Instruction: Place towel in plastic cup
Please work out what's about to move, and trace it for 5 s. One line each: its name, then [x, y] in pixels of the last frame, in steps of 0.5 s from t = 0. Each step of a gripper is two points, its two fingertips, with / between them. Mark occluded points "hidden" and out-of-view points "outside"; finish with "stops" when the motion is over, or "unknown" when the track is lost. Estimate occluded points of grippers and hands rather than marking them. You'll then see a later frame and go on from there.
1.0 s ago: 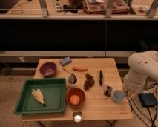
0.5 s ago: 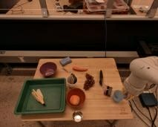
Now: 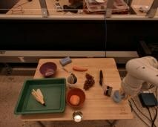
robot's right gripper: [123, 97]/[122, 96] [111, 93]/[110, 92] [112, 89]/[111, 88] [114, 86]/[113, 85] [115, 84]/[115, 84] [116, 84]/[115, 83] [117, 87]/[116, 86] [119, 88]/[118, 87] [122, 91]/[122, 90] [122, 93]/[121, 92] [120, 96]/[119, 95]

